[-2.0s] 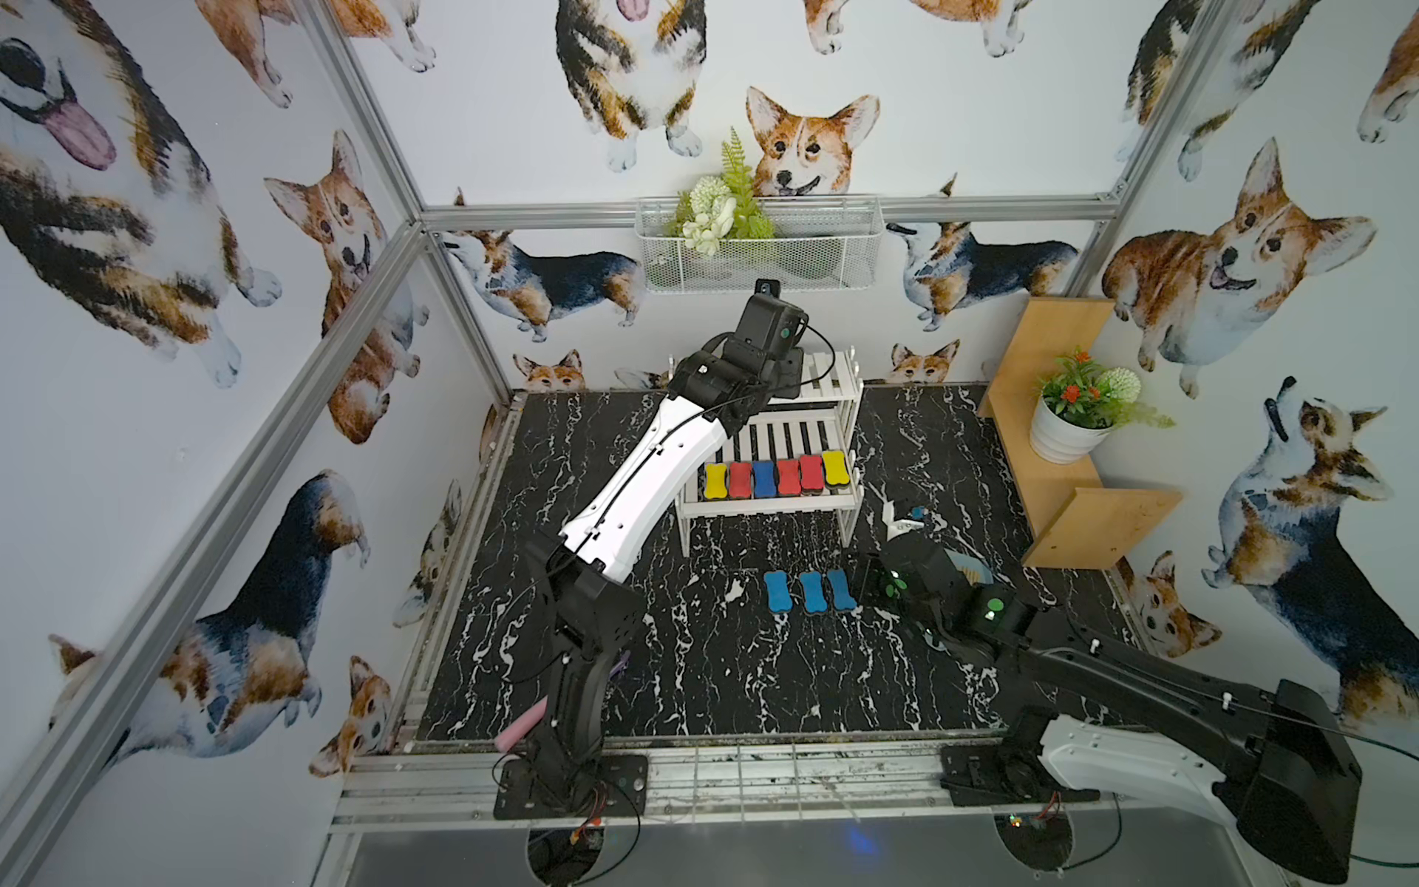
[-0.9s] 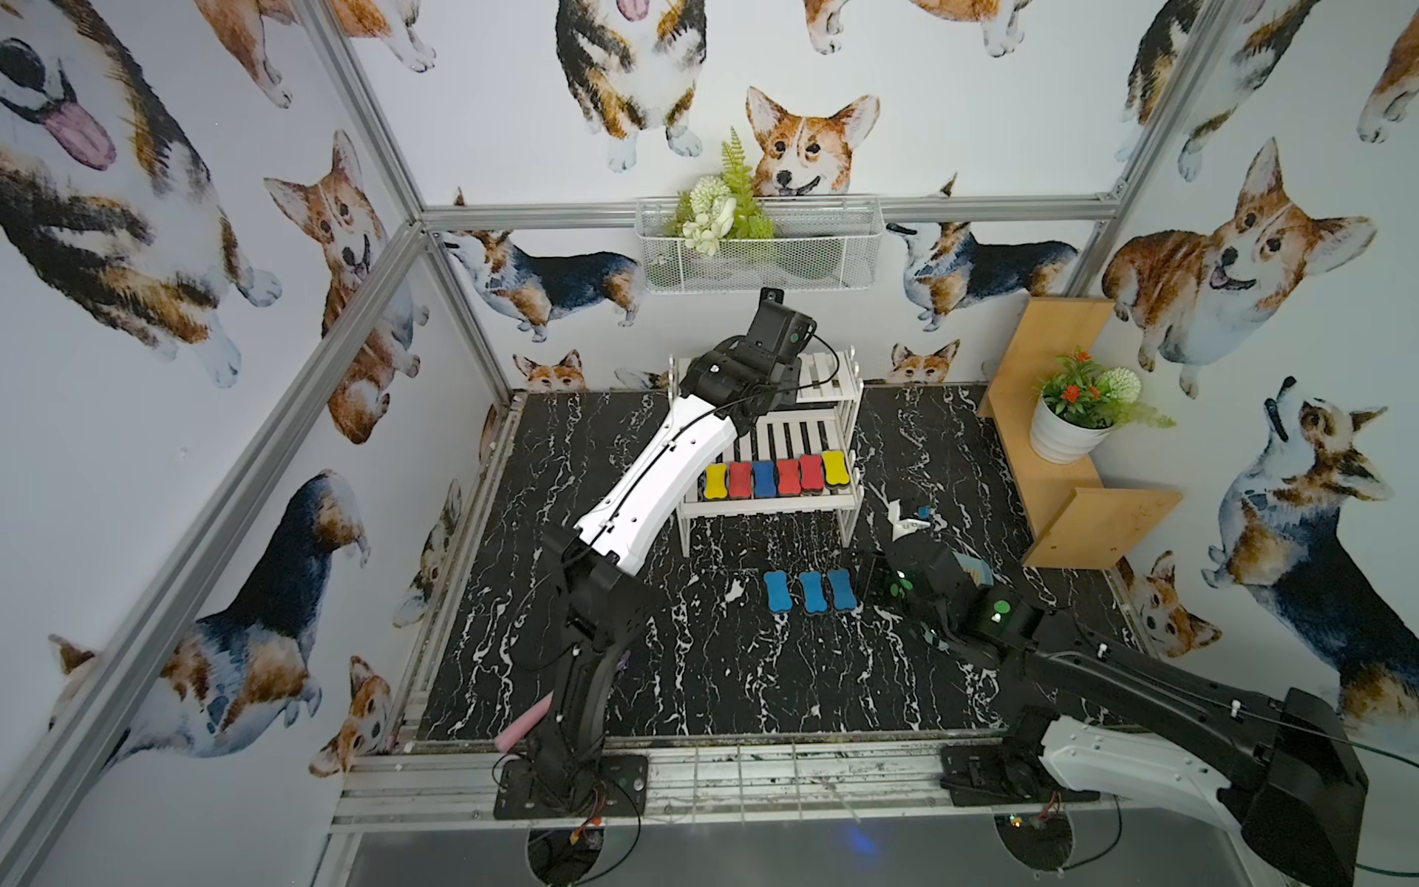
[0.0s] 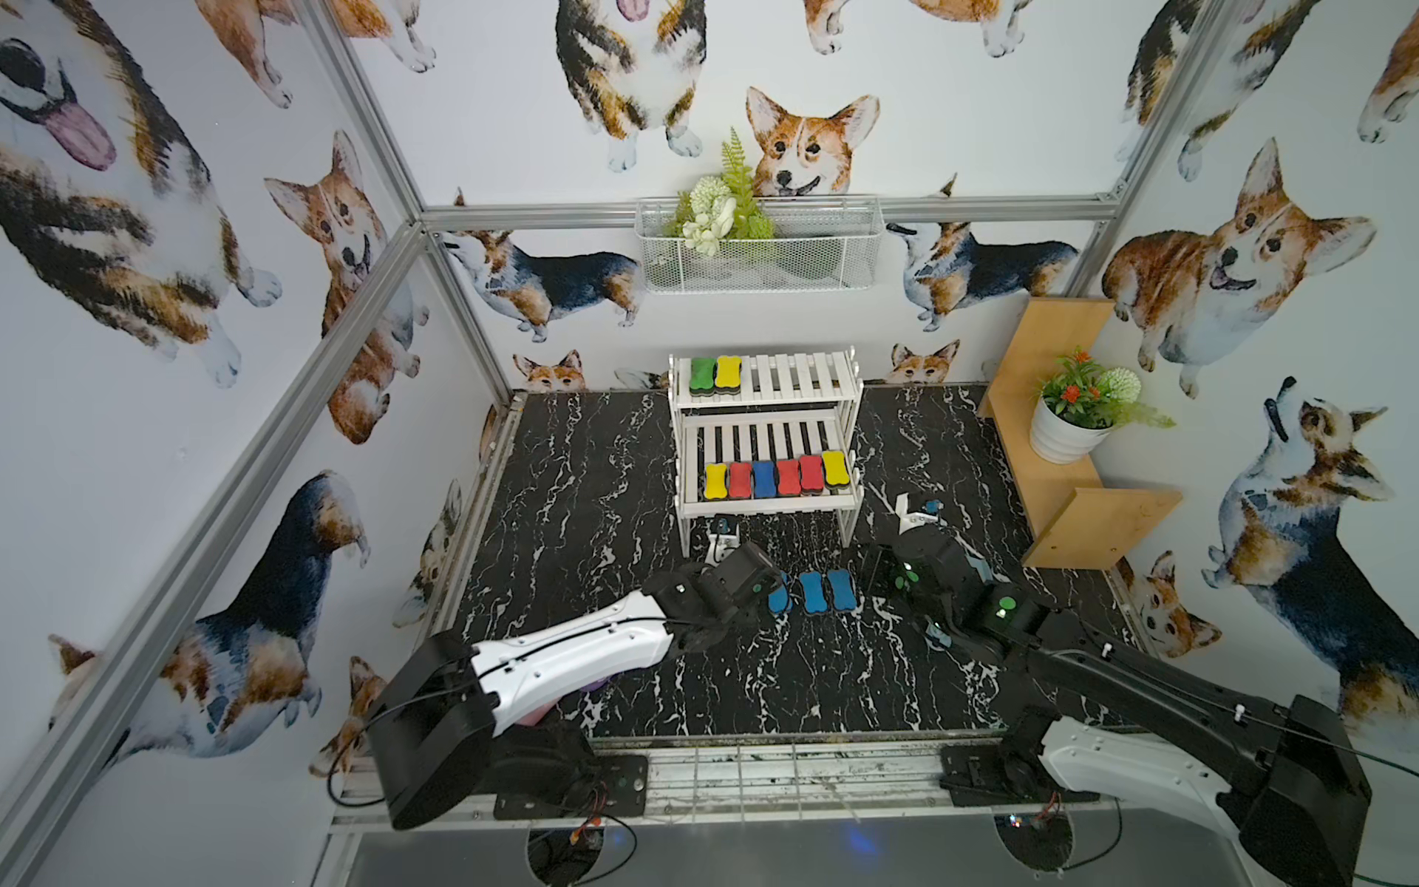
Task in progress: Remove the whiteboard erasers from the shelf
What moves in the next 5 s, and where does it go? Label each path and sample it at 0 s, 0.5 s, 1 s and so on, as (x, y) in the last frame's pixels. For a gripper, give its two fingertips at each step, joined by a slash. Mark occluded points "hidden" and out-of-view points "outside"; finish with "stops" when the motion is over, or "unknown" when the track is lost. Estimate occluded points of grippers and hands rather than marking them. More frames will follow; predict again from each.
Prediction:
left gripper: (749, 583)/(756, 612) (745, 581)/(749, 610) (745, 577)/(749, 614) (757, 531)/(763, 569) (737, 390)/(738, 430) (735, 356)/(735, 392) (740, 360)/(740, 395) (736, 359)/(736, 395) (731, 359)/(731, 392) (730, 366)/(731, 395) (740, 436)/(743, 465)

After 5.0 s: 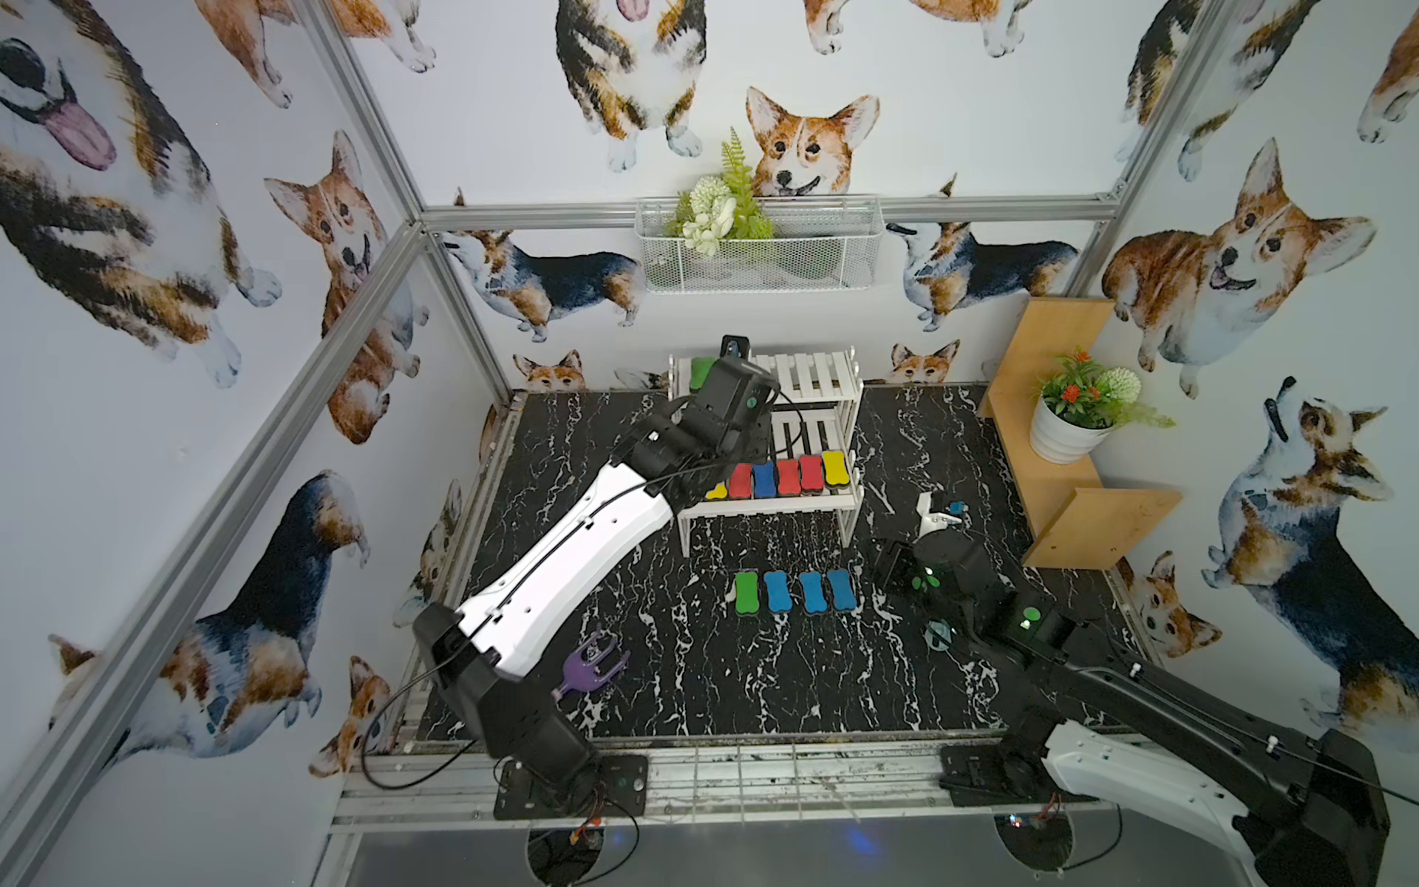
left gripper: (743, 424)/(745, 452) (724, 525)/(729, 554) (712, 585)/(719, 614) (715, 580)/(720, 609) (722, 569)/(728, 603) (717, 447)/(721, 488) (714, 358)/(714, 397) (709, 357)/(709, 392) (703, 361)/(703, 390) (693, 392)/(695, 421) (657, 521)/(663, 550)

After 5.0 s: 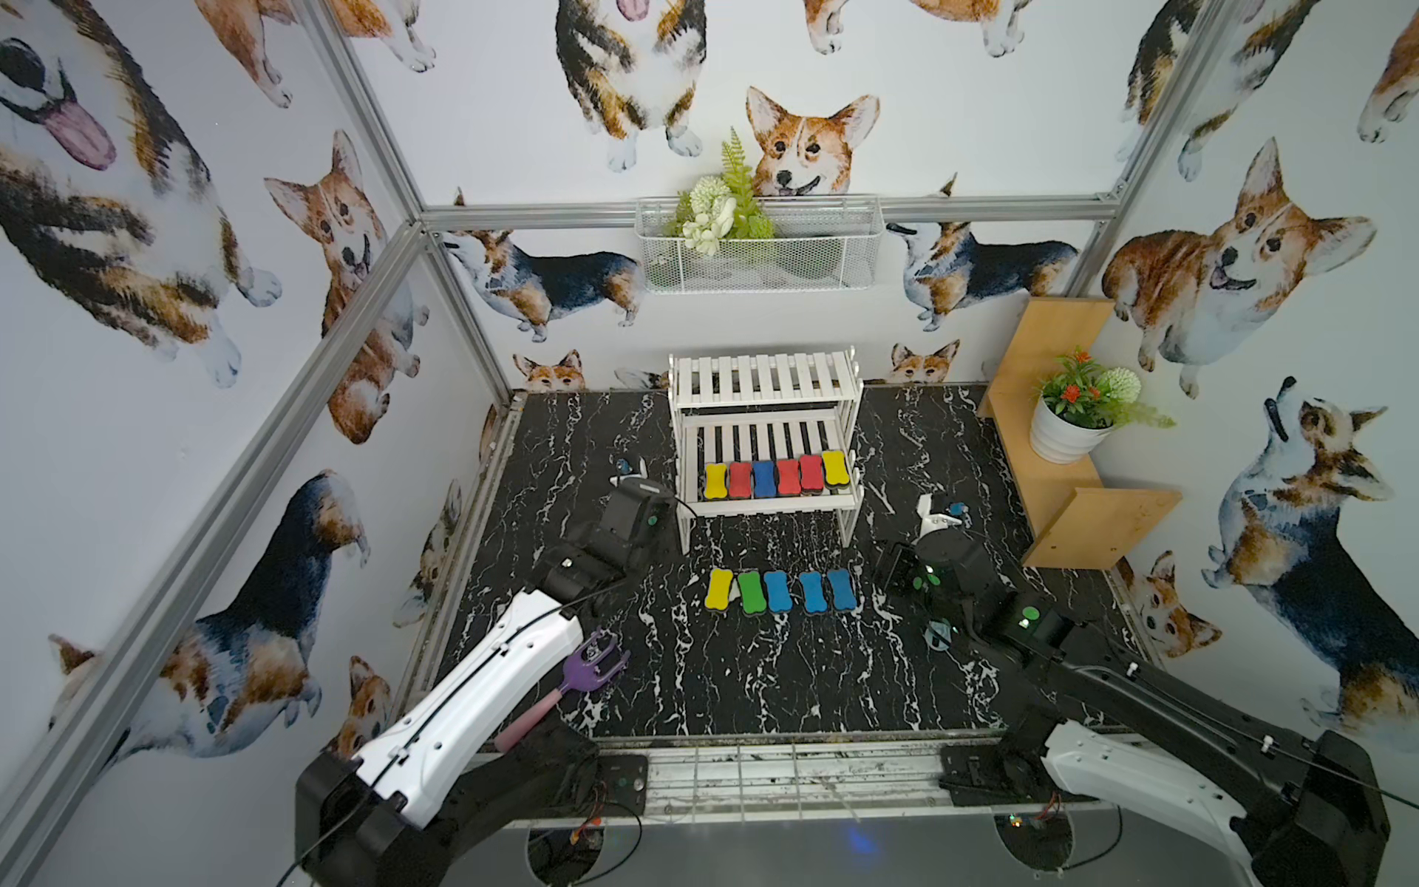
left gripper: (654, 530)/(661, 559) (676, 581)/(683, 610) (683, 579)/(688, 608) (685, 575)/(689, 611) (697, 547)/(703, 587) (698, 507)/(703, 550) (681, 498)/(686, 542) (674, 501)/(678, 548) stops
right gripper: (889, 546)/(882, 585) (889, 546)/(882, 585) (892, 544)/(886, 584) (894, 543)/(887, 583) (890, 541)/(883, 581) (847, 493)/(844, 531) (814, 461)/(814, 501) (804, 459)/(805, 499) (794, 460)/(796, 498) (794, 456)/(796, 493) (806, 453)/(807, 491)

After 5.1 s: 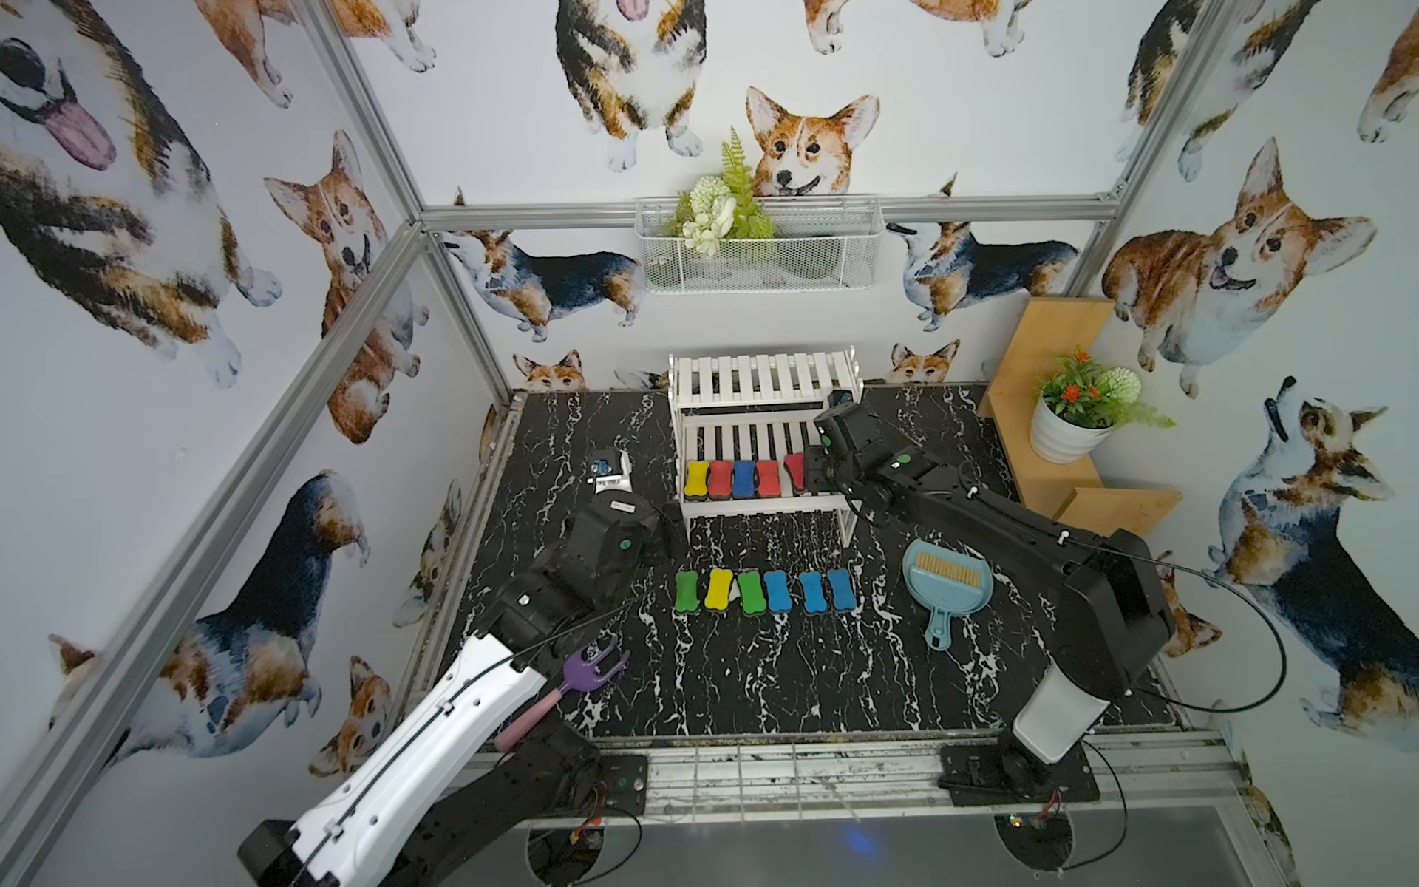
yellow eraser B: hidden hidden hidden hidden hidden hidden hidden (831, 470) hidden hidden (855, 649)
right gripper: (809, 452)/(809, 490) (801, 455)/(802, 493) (797, 457)/(799, 494) (806, 455)/(808, 491) (807, 457)/(810, 492) (809, 458)/(811, 491) (812, 460)/(815, 491) (831, 493)/(833, 524) (853, 614)/(858, 645) (850, 626)/(855, 657) (842, 591)/(846, 631)

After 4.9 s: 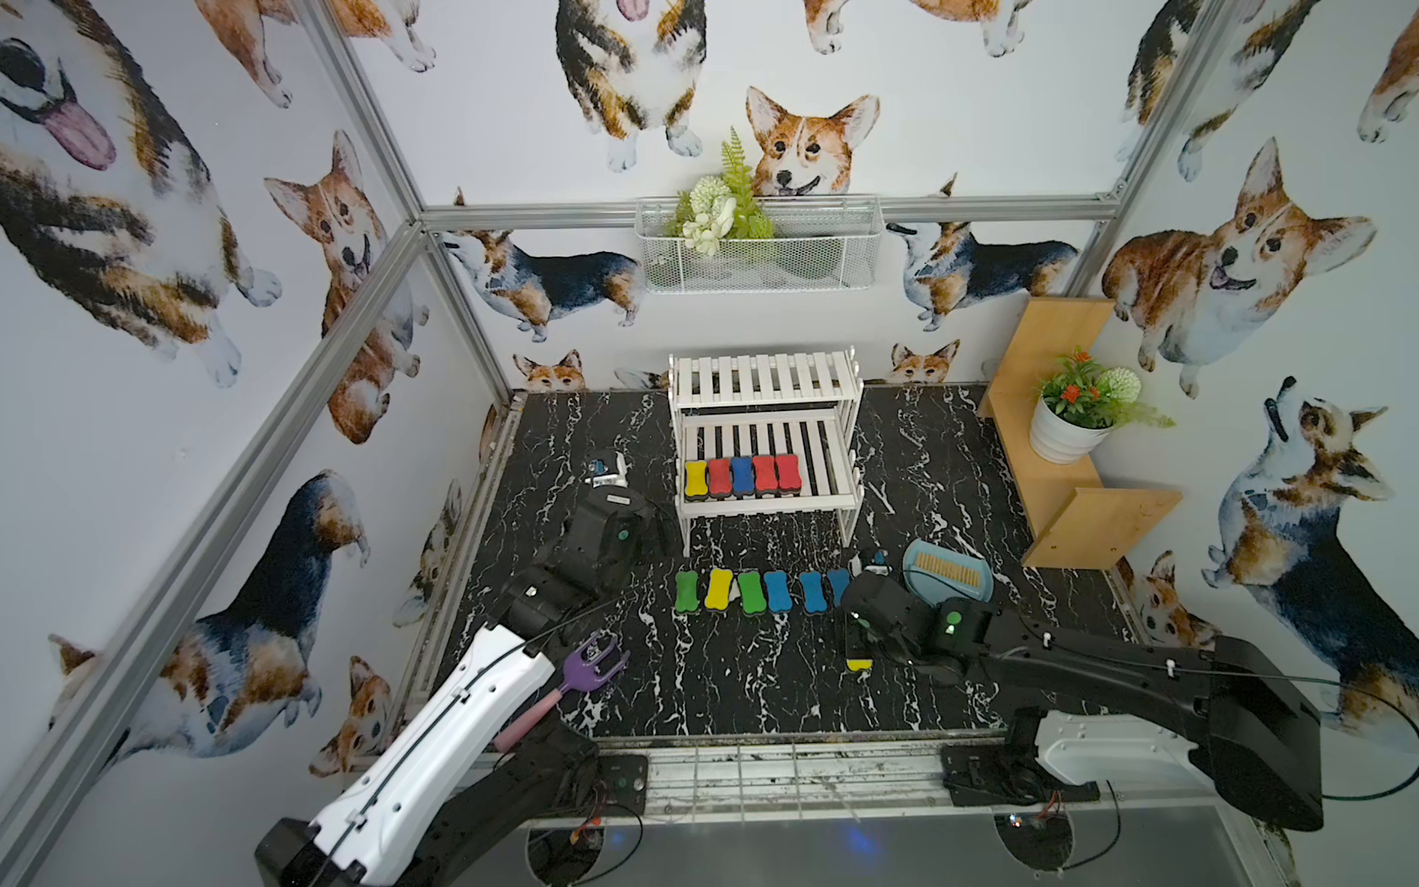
red eraser A: (787, 470) (787, 470) (787, 470) (787, 470) hidden hidden (823, 548) (819, 602) (816, 643) hidden (818, 645)
right gripper: (849, 619)/(854, 659) (817, 498)/(819, 538) (795, 459)/(797, 498) (796, 459)/(799, 496) (791, 459)/(794, 494) (791, 470)/(794, 503) (812, 524)/(814, 557) (818, 595)/(821, 627) (814, 631)/(818, 663) (809, 607)/(813, 643) (801, 564)/(804, 605)

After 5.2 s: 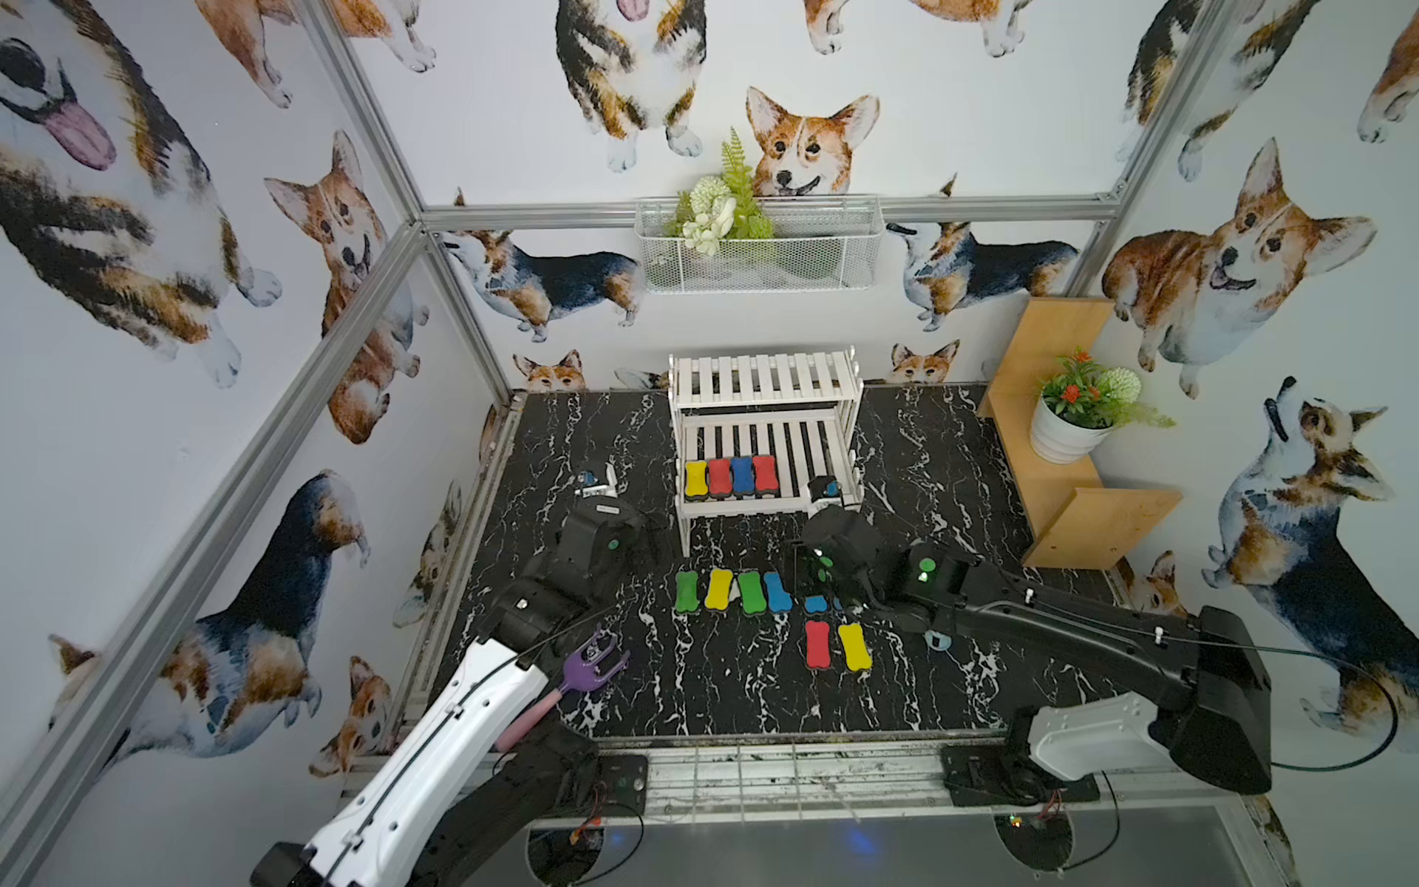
red eraser B: (765, 472) (765, 472) (768, 472) (769, 472) (765, 472) hidden hidden hidden (795, 598) (790, 641) (787, 634)
right gripper: (798, 548)/(800, 590) (780, 486)/(782, 527) (779, 466)/(781, 505) (780, 461)/(783, 498) (767, 452)/(769, 490) (760, 456)/(762, 492) (758, 459)/(760, 492) (781, 521)/(783, 553) (798, 590)/(800, 620) (790, 630)/(793, 659) (787, 623)/(789, 654)

